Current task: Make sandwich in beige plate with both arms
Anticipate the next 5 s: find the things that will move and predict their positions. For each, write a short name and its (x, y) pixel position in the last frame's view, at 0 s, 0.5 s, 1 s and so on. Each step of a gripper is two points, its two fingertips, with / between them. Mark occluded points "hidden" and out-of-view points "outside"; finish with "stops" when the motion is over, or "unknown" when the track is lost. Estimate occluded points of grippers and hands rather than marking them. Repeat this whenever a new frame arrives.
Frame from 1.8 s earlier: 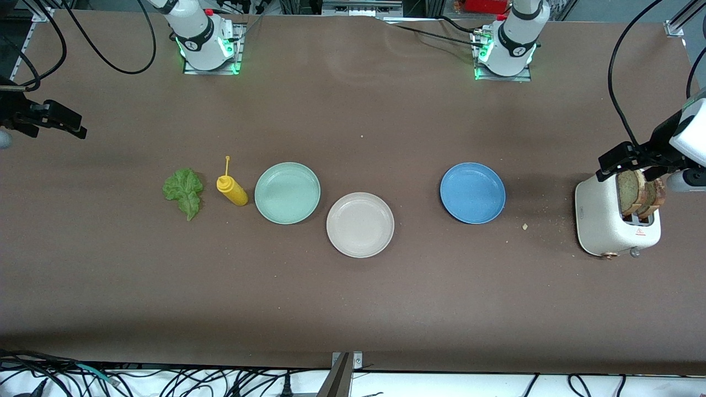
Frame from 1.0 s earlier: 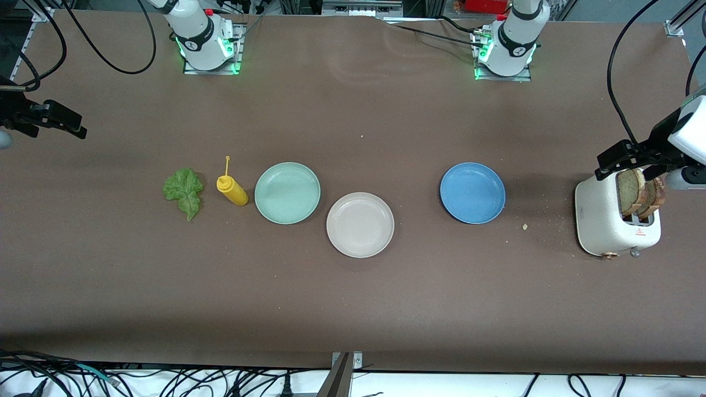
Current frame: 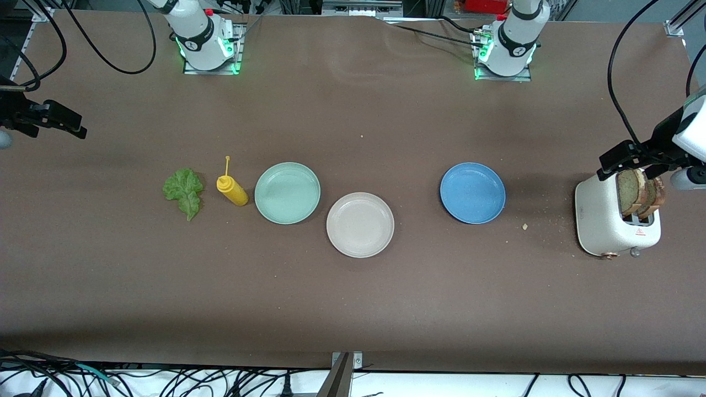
slice of bread: (629, 193) (629, 193) (629, 193) (629, 193) (629, 193) (629, 193) (629, 193) (629, 193) (631, 191) (622, 183) (558, 180)
robot's left gripper: (600, 176)/(645, 174) (610, 179)/(653, 174) (625, 192)/(668, 191) (626, 198)/(666, 198) (623, 198)/(662, 200) (618, 197)/(656, 198) (616, 196)/(650, 196) (625, 197)/(639, 197) (631, 194)/(635, 194) (646, 185)/(650, 186) (573, 185)/(576, 186)

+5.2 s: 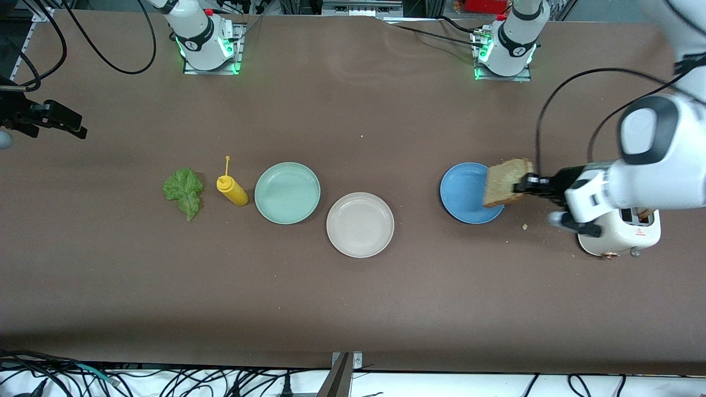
slice of bread: (507, 182) (432, 192) (381, 202) (361, 211) (355, 214) stops
robot's left gripper: (510, 188)/(512, 189) (437, 199)/(439, 200) (380, 212)/(382, 212) (365, 217)/(367, 218) (362, 221)/(365, 221) (363, 226)/(381, 225) (384, 239)/(406, 237) (434, 241)/(460, 241) (496, 227)/(526, 226) (544, 214)/(580, 214) (560, 206)/(599, 206)
robot's right gripper: (39, 133)/(83, 135) (39, 133)/(83, 135) (38, 133)/(83, 135) (40, 134)/(84, 135) (57, 133)/(99, 135) (64, 143)/(104, 144) (65, 163)/(105, 164) (89, 183)/(126, 184) (99, 183)/(135, 182) (123, 186)/(153, 173) (157, 201)/(176, 176)

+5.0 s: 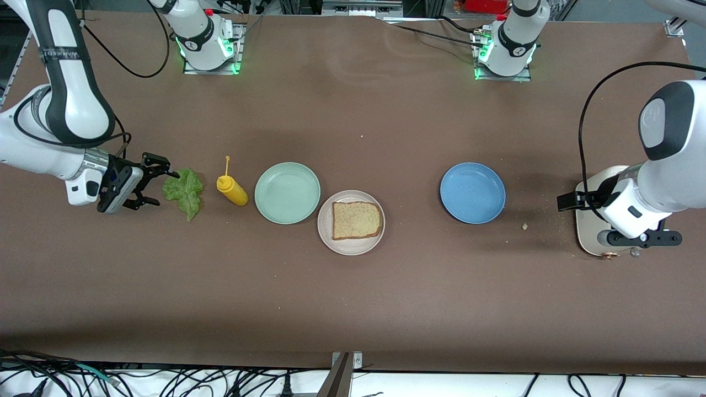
yellow mustard bottle: (232, 190) (232, 190) (232, 190) (232, 190) (231, 191) (230, 197) (232, 204) (253, 216) (267, 215) (268, 205) (300, 199)
robot's left gripper: (560, 206)/(600, 206) (577, 191)/(619, 190) (608, 173)/(653, 173) (629, 156)/(677, 155) (626, 154)/(673, 154) (622, 154)/(669, 155) (621, 154)/(669, 154) (621, 153)/(669, 154) (619, 152)/(666, 153) stops
robot's right gripper: (158, 202)/(176, 177) (181, 210)/(192, 181) (211, 206)/(216, 177) (231, 203)/(232, 174) (243, 201)/(245, 181) (243, 201)/(244, 193) (247, 207)/(247, 202) (268, 220)/(269, 215) (269, 220)/(270, 215) (270, 220)/(271, 216) (298, 211)/(298, 208)

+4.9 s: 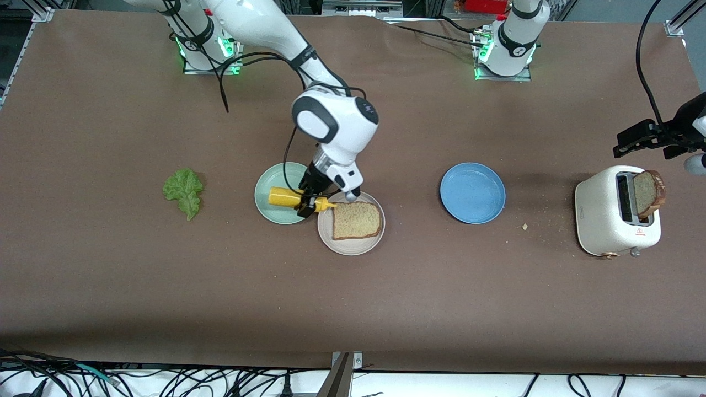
yellow mustard bottle: (297, 200) (299, 199) (297, 200) (273, 204) (242, 213) (228, 214) (219, 205) (218, 199) (226, 197) stops
robot's left gripper: (617, 153)/(663, 154) (616, 153)/(663, 154) (616, 153)/(663, 154) (625, 160)/(669, 160) (640, 177)/(685, 179) (642, 185)/(684, 188) (643, 189)/(682, 194) (636, 192)/(671, 197) (638, 194)/(651, 196) (651, 197)/(656, 197) (668, 197)/(672, 197)
robot's right gripper: (295, 213)/(295, 210) (298, 212)/(298, 209) (297, 216)/(297, 213) (272, 215)/(274, 210) (251, 220)/(252, 214) (240, 219)/(241, 213) (232, 208)/(231, 203) (233, 202)/(232, 197) (241, 198)/(241, 194) (243, 201)/(243, 193) (235, 213)/(233, 187)

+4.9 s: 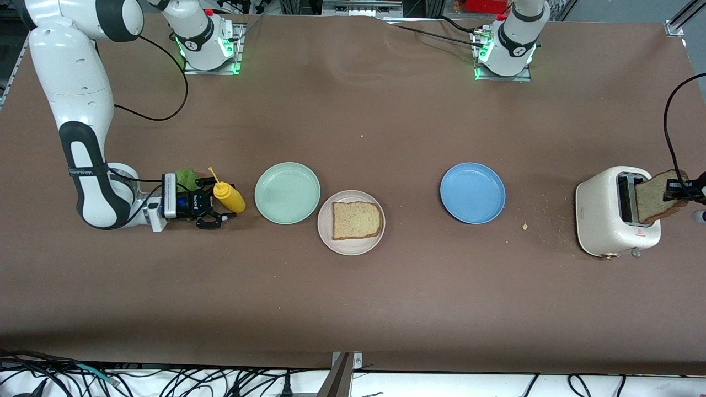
slice of bread: (661, 197) (651, 202) (641, 206) (630, 210) (614, 211) (598, 213) (595, 213) (594, 212) (588, 207) (575, 200) (562, 193)
green lettuce leaf: (184, 192) (184, 192) (184, 192) (184, 192) (184, 192) (184, 192) (184, 192) (183, 191) (179, 189) (171, 188) (164, 187)
robot's left gripper: (666, 197)/(670, 197) (686, 201)/(690, 202) (660, 203)/(664, 204) (631, 207)/(634, 208) (610, 208)/(613, 209) (604, 208)/(607, 210) (601, 209)/(604, 210) (600, 208)/(603, 209) (596, 203)/(599, 204) (577, 193)/(580, 193) (562, 189)/(564, 190)
robot's right gripper: (237, 212)/(235, 187) (213, 217)/(210, 188) (186, 214)/(183, 183) (167, 220)/(172, 190) (141, 216)/(159, 190) (132, 208)/(159, 190) (150, 204)/(177, 193) (167, 196)/(185, 190) (176, 193)/(179, 192) (167, 195)/(169, 195) (145, 190)/(147, 189)

